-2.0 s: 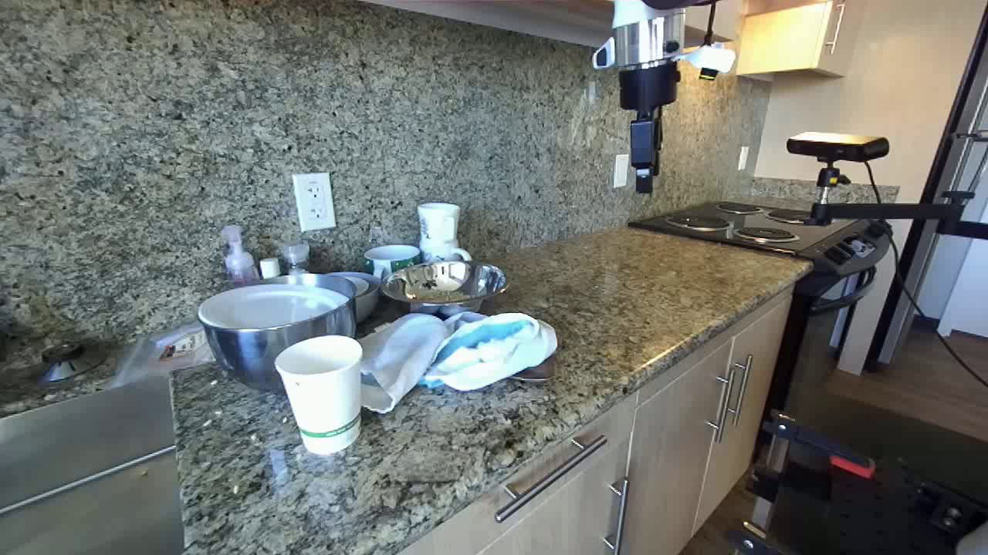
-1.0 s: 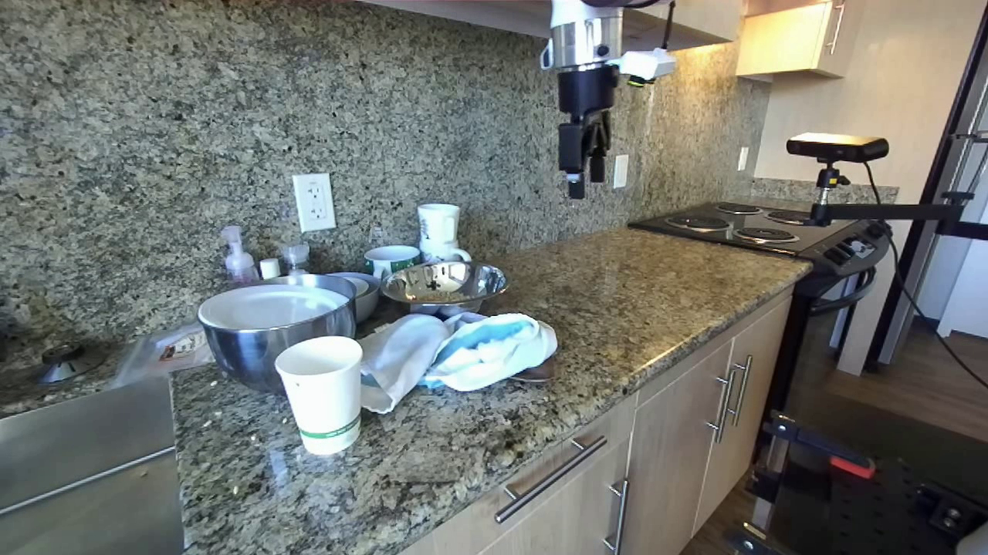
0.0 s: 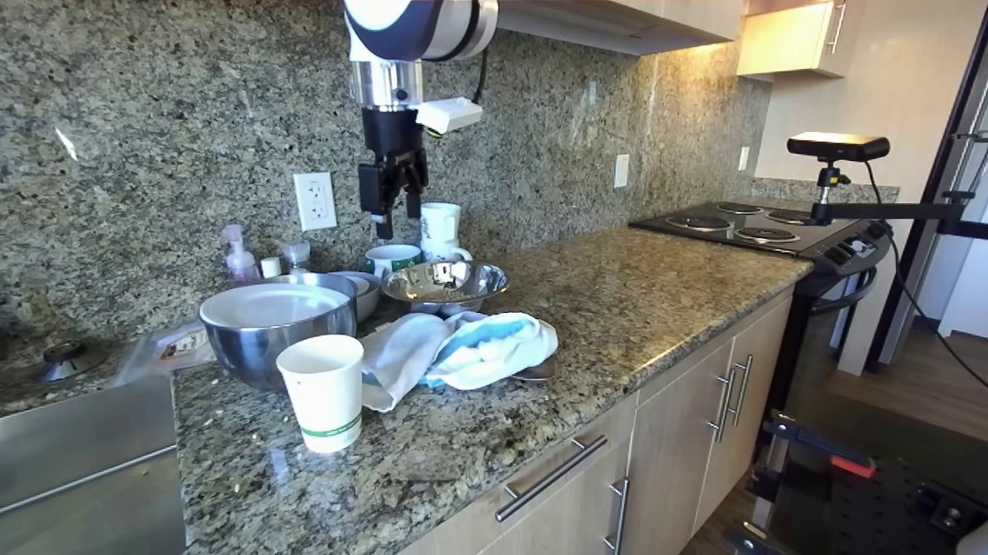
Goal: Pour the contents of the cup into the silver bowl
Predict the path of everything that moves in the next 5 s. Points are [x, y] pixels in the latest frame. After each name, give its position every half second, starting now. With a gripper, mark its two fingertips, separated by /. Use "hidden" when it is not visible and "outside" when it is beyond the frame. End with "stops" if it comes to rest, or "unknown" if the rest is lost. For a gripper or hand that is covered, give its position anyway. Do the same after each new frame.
gripper: [413, 217]/[387, 237] [366, 245]/[335, 262] [343, 279]/[312, 295] [338, 285]/[306, 302] [330, 301]/[298, 319] [326, 322]/[285, 342] [317, 336]/[264, 360] [292, 300]/[233, 324] [296, 289]/[234, 313] [302, 269]/[227, 291] [354, 315]/[280, 344]

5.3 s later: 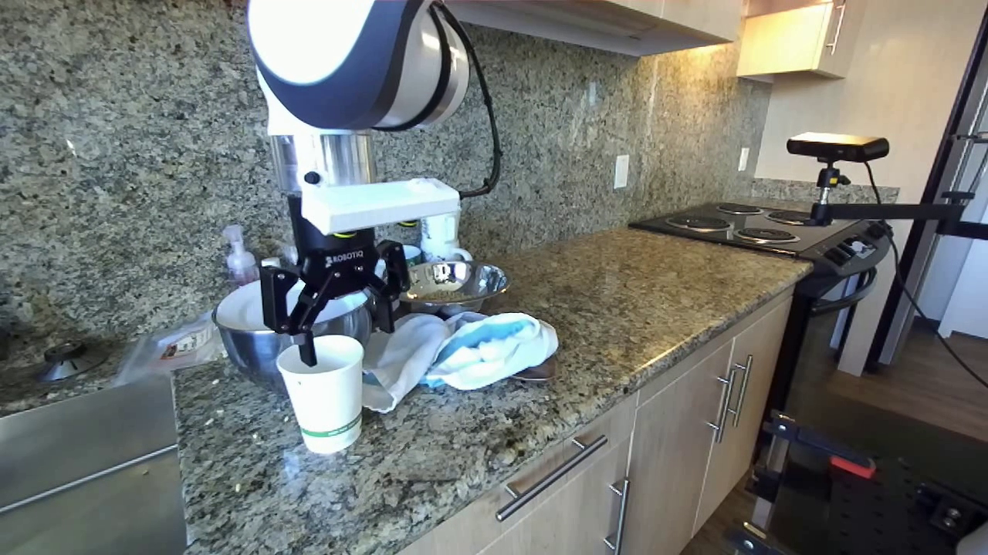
white paper cup with green stripe: [323, 393] [323, 393] [323, 393] [325, 393] [331, 390] [340, 375] [357, 341] [369, 284] [377, 265] [382, 263] [411, 249]
gripper: [382, 331]/[311, 360] [391, 333]/[323, 359] [394, 352]/[329, 379] [387, 369]/[343, 388] [364, 369]/[359, 371] [366, 359]/[365, 359] [384, 329]/[383, 329] [393, 273]/[392, 273] [404, 250]/[403, 250] [406, 254]/[405, 255] [435, 240]/[434, 241]

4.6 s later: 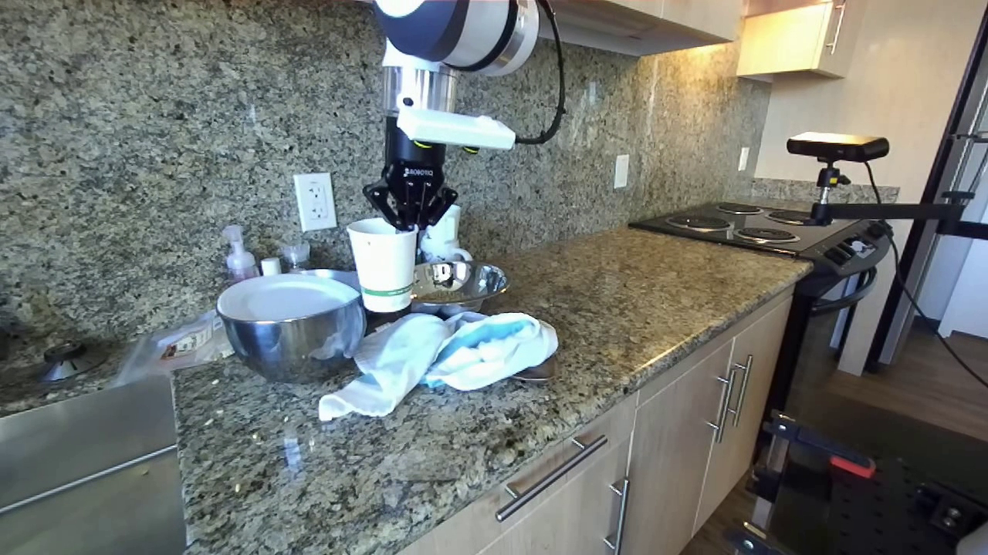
white paper cup with green stripe: [383, 264] [418, 245] [421, 239] [430, 232] [446, 229] [466, 231] [476, 235] [482, 231] [491, 231] [492, 227] [500, 217]
gripper: [409, 254]/[408, 254] [441, 238]/[440, 238] [445, 234]/[444, 234] [448, 228]/[447, 228] [468, 223]/[468, 223] [488, 224]/[487, 224] [493, 224]/[492, 225] [499, 216]/[498, 216] [506, 218]/[506, 218] [504, 212]/[503, 213] [509, 201]/[509, 202]

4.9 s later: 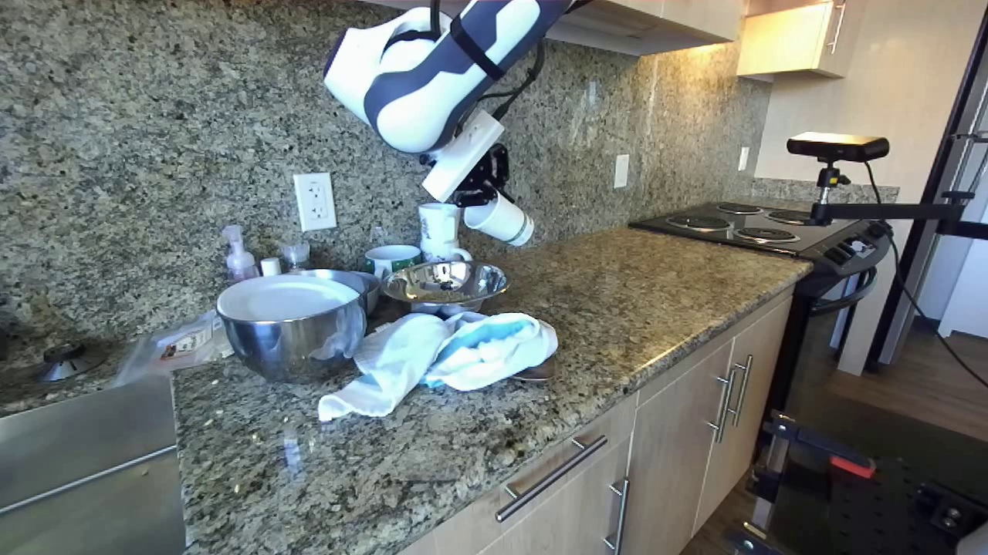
white paper cup with green stripe: [499, 217] [506, 212] [506, 213] [509, 213] [499, 197] [491, 192] [489, 185] [488, 181] hidden hidden [496, 191]
gripper: [509, 202]/[508, 202] [515, 193]/[515, 194] [515, 196]/[514, 196] [516, 197]/[516, 197] [503, 180]/[502, 180] [491, 173]/[491, 174] [484, 164]/[484, 165] [480, 158]/[480, 159] [472, 152]/[472, 152] [475, 151]/[475, 152] [492, 171]/[492, 171]

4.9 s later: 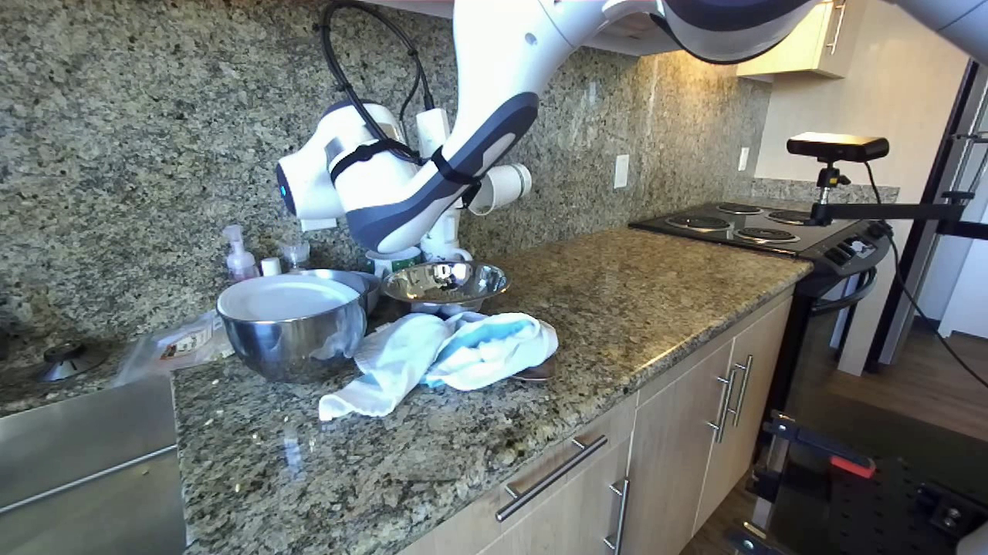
white paper cup with green stripe: [497, 188] [490, 211] [500, 217] [512, 223] [527, 227] [542, 231] [547, 238] [537, 256] [536, 268] [542, 271] [534, 274]
gripper: [490, 168]/[490, 169] [491, 193]/[491, 194] [490, 205]/[489, 206] [514, 207]/[513, 207] [548, 217]/[547, 217] [562, 222]/[562, 222] [561, 218]/[560, 218] [547, 242]/[547, 243] [551, 258]/[550, 259] [561, 261]/[560, 261] [550, 267]/[549, 267]

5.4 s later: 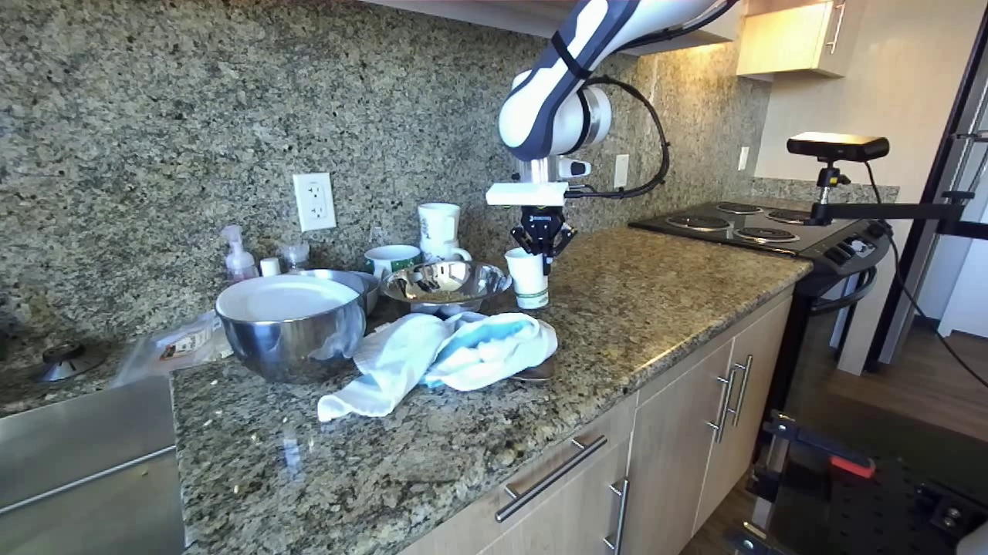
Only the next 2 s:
gripper: [546, 273]/[545, 273] [546, 276]/[544, 276] [560, 278]/[534, 274] [571, 267]/[529, 263] [574, 250]/[530, 247]

